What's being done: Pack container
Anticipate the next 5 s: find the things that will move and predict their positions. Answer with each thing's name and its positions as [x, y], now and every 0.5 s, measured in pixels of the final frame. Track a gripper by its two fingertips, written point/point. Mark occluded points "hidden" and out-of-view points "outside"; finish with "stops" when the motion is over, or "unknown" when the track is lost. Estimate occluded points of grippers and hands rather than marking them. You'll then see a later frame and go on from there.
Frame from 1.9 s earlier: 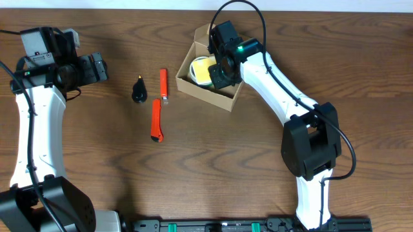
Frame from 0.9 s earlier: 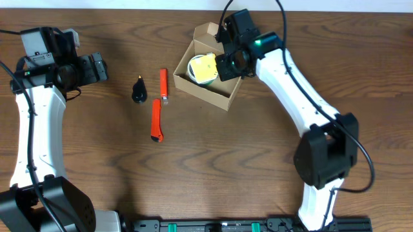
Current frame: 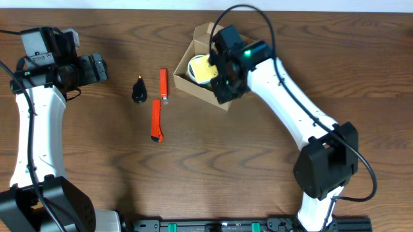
robot's left gripper: [73, 72]/[104, 65] [73, 72]/[104, 65] [73, 72]/[104, 65] [73, 72]/[104, 65] [77, 75]/[107, 66] [110, 87]/[127, 77] [121, 66]/[149, 63] [132, 75]/[154, 76] [144, 80]/[164, 82] [156, 86]/[174, 88] [159, 87]/[173, 88]
robot's right gripper: [223, 95]/[223, 95] [225, 106]/[225, 106] [246, 93]/[246, 93] [230, 87]/[230, 87] [316, 25]/[327, 26] [339, 35]/[377, 46] [337, 40]/[375, 51] stops

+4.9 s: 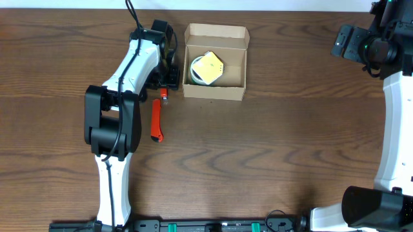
small red stapler: [164, 86] [164, 86] [164, 86] [164, 86] [164, 86] [162, 86] [161, 75] [160, 61] [172, 54] [224, 70] [231, 73]
robot's left gripper: [157, 87]/[174, 89] [157, 86]/[172, 88] [156, 86]/[168, 87] [158, 85]/[169, 86] [158, 90]/[169, 91] [160, 91]/[166, 92] [160, 84]/[164, 85] [154, 66]/[158, 67] [181, 47]/[186, 48] [233, 65]/[238, 66] [232, 78]/[236, 79]

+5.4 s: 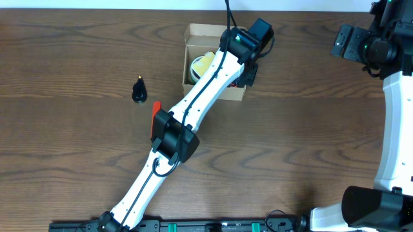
robot's left gripper: [233, 77]/[237, 79] [232, 72]/[235, 73] [226, 77]/[237, 80] [226, 75]/[235, 77] [206, 48]/[218, 52] [123, 51]/[132, 51] [122, 84]/[142, 84] [126, 91]/[151, 90] [129, 93]/[153, 93] [130, 92]/[152, 91] [132, 95]/[150, 94]

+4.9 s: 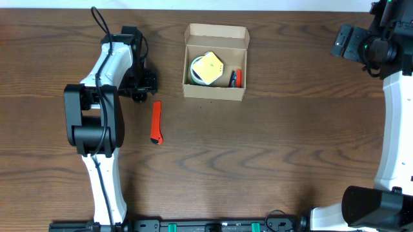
black teardrop correction tape: [139, 90] [140, 93] [140, 97] [170, 77] [198, 62] [215, 67] [228, 73] [225, 81] [223, 83] stops
robot's left gripper: [131, 95]/[152, 94] [136, 95]/[147, 94] [135, 103]/[147, 102] [133, 77]/[145, 76] [206, 64]/[220, 68] [230, 58]/[243, 60] [227, 71]/[238, 74] [225, 81]/[236, 84] [222, 83]/[237, 86] [219, 73]/[236, 77] [190, 62]/[208, 67]

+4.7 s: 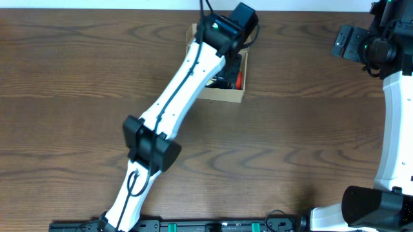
orange utility knife: hidden [156, 122] [156, 122] [156, 122] [156, 121] [156, 118] [156, 115] [163, 92] [184, 81] [200, 82] [197, 77]
robot's left gripper: [208, 70]/[227, 75] [176, 58]/[194, 62] [124, 90]/[143, 91] [141, 118]/[164, 118] [146, 127]/[168, 127] [154, 125]/[161, 125] [155, 131]/[158, 131] [154, 90]/[157, 91] [181, 77]/[182, 79] [206, 77]/[205, 80] [210, 67]/[210, 70]

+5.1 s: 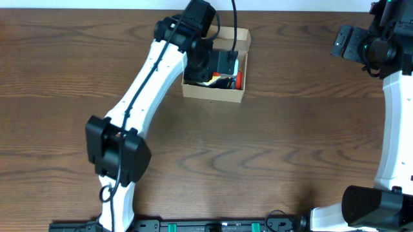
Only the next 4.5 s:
yellow notepad: [208, 69] [208, 69] [208, 69] [208, 69] [211, 71] [213, 75] [216, 79] stops
robot's left gripper: [209, 69]/[209, 72] [206, 72]/[206, 75] [205, 74]/[205, 77] [205, 72]/[204, 82] [207, 58]/[208, 78] [205, 30]/[216, 44] [182, 68]/[188, 70] [142, 59]/[145, 58] [140, 52]/[142, 52] [168, 70]/[170, 70]
robot's right gripper: [337, 40]/[374, 51] [337, 40]/[374, 51] [337, 40]/[374, 51] [337, 40]/[374, 51] [337, 40]/[374, 51] [337, 40]/[374, 51] [337, 40]/[374, 51] [332, 39]/[369, 50] [319, 47]/[319, 47] [281, 62]/[281, 62]

